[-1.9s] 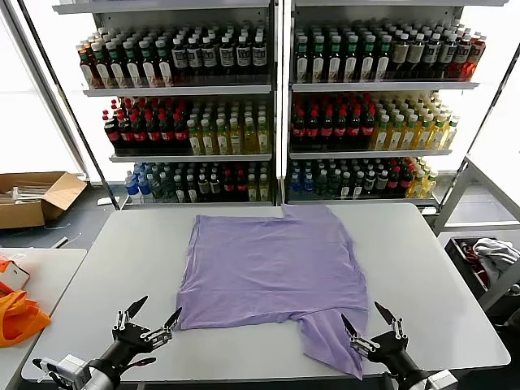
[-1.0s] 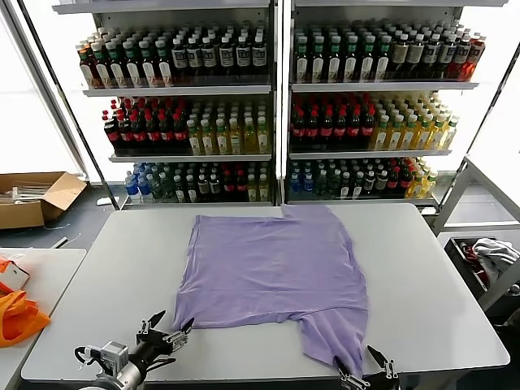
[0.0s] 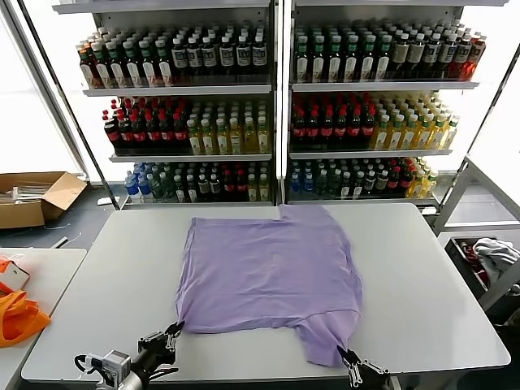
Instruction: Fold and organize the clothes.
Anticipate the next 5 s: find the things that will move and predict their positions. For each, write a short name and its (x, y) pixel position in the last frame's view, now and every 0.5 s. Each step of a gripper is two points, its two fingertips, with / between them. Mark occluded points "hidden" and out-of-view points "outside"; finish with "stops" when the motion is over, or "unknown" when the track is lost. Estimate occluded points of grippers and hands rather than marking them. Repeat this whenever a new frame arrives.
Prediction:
purple T-shirt: (275, 278) (272, 287) (271, 281) (272, 270) (270, 265) (269, 263) (269, 263) (269, 263) (269, 263) (270, 264) (269, 272)
robot's left gripper: (183, 321)/(185, 322) (177, 329)/(179, 329) (178, 326)/(180, 326) (185, 305)/(186, 306) (188, 280)/(189, 281) (177, 267)/(187, 271) (167, 279)/(192, 290) (173, 290)/(198, 300) (181, 289)/(196, 293) (187, 296)/(189, 297) (180, 305)/(181, 306)
robot's right gripper: (340, 350)/(337, 351) (346, 347)/(343, 348) (351, 304)/(349, 305) (353, 261)/(350, 261) (333, 255)/(330, 255) (343, 254)/(329, 257) (374, 274)/(343, 279) (368, 293)/(345, 296) (356, 297)/(351, 297) (353, 298)/(351, 299) (357, 307)/(355, 307)

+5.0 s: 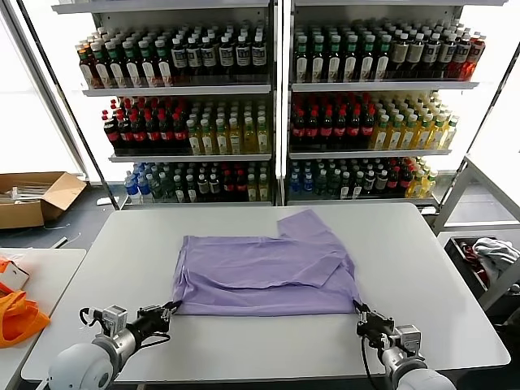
purple T-shirt: (269, 272) (263, 288) (258, 303) (257, 307) stops
robot's left gripper: (180, 305)/(181, 306) (170, 329)/(172, 329) (152, 336)/(159, 339) (130, 306)/(155, 316) (135, 266)/(161, 279) (152, 253)/(176, 263) (168, 259)/(189, 267) (177, 263)/(184, 266) (179, 265)/(180, 265) (173, 257)/(174, 257) (169, 258)/(171, 259)
robot's right gripper: (357, 307)/(355, 307) (354, 328)/(352, 329) (358, 333)/(349, 335) (368, 270)/(342, 276) (342, 222)/(319, 232) (326, 225)/(305, 235) (317, 233)/(297, 242) (307, 238)/(298, 242) (300, 234)/(298, 235) (301, 229)/(300, 230) (314, 245)/(313, 245)

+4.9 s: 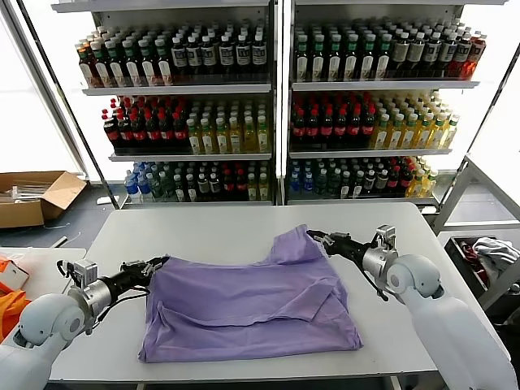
purple T-shirt: (253, 305) (254, 310) (254, 311) (254, 311) (254, 311) (255, 311) (255, 311) (255, 321) (257, 327) stops
robot's left gripper: (169, 257)/(170, 257) (173, 269)/(175, 270) (175, 271)/(176, 272) (179, 272)/(181, 272) (180, 273)/(181, 273) (178, 271)/(179, 271) (176, 273)/(177, 273) (164, 292)/(166, 292) (156, 310)/(165, 314) (137, 297)/(166, 305) (137, 314)/(170, 313)
robot's right gripper: (311, 239)/(310, 240) (323, 253)/(319, 255) (326, 249)/(307, 252) (310, 249)/(295, 251) (299, 249)/(297, 249) (301, 239)/(299, 239) (311, 248)/(310, 248) (326, 288)/(325, 288) (340, 305)/(333, 306) (388, 269)/(362, 271) (416, 270)/(384, 271)

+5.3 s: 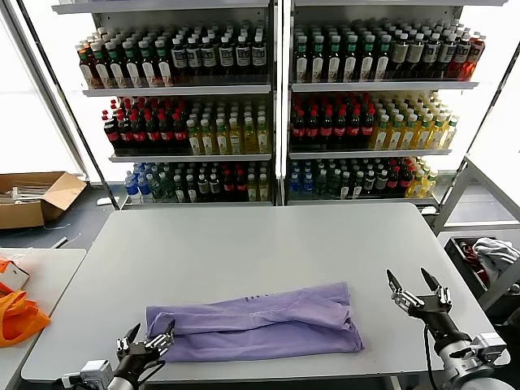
purple T-shirt: (258, 327) (258, 327) (248, 326) (226, 322) (201, 318) (177, 314) (181, 316) stops
robot's left gripper: (143, 324)/(176, 320) (161, 330)/(173, 328) (162, 326)/(164, 325) (85, 289)/(87, 288) (76, 254)/(78, 254) (163, 277)/(165, 277) (197, 292)/(200, 291) (192, 294)/(209, 288) (132, 284)/(159, 275) (114, 302)/(144, 295) (126, 307)/(155, 299)
robot's right gripper: (418, 272)/(385, 273) (416, 270)/(383, 272) (419, 268)/(386, 268) (416, 267)/(384, 268) (411, 269)/(380, 270) (408, 271)/(377, 273) (406, 271)/(375, 272) (408, 270)/(377, 272) (402, 271)/(371, 274) stops

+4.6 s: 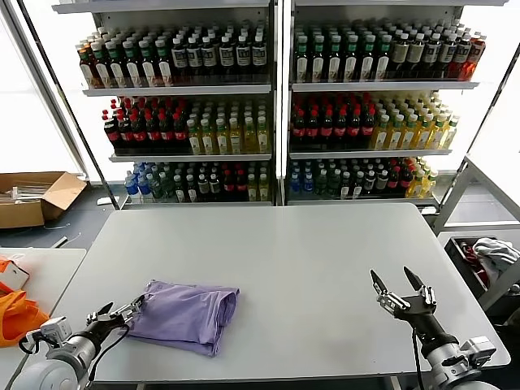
purple T-shirt: (183, 317) (184, 317) (185, 317) (162, 314) (123, 308) (104, 304) (172, 302) (240, 300) (269, 300) (272, 302) (273, 302)
robot's left gripper: (116, 302)/(145, 295) (129, 307)/(157, 300) (144, 306)/(158, 302) (146, 302)/(148, 301) (78, 293)/(81, 292) (72, 276)/(74, 275) (187, 296)/(189, 295) (271, 284)/(273, 282) (305, 282)/(316, 277) (256, 268)/(280, 258) (187, 249)/(212, 240)
robot's right gripper: (401, 271)/(370, 273) (400, 273)/(368, 275) (399, 271)/(368, 274) (396, 268)/(365, 271) (390, 266)/(360, 269) (386, 268)/(356, 271) (385, 273)/(355, 276) (371, 280)/(340, 283) (342, 287)/(312, 289) (328, 302)/(300, 303) (318, 305)/(305, 305)

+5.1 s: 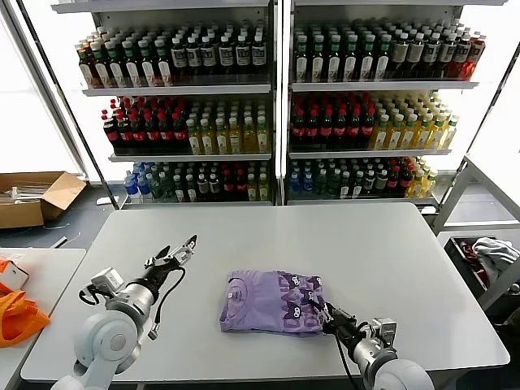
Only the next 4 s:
purple T-shirt: (273, 302) (298, 302) (307, 302) stops
robot's left gripper: (173, 246)/(198, 236) (128, 245)/(156, 235) (123, 249)/(152, 241) (129, 255)/(158, 248) (135, 259)/(164, 251) (130, 258)/(160, 251) (113, 267)/(143, 259) (103, 267)/(134, 259) (92, 269)/(124, 260)
robot's right gripper: (318, 304)/(309, 304) (338, 301)/(336, 301) (354, 278)/(342, 282) (327, 262)/(298, 271) (300, 286)/(272, 297) (321, 244)/(289, 255) (399, 241)/(364, 247) (445, 259)/(407, 260) (466, 267)/(426, 267)

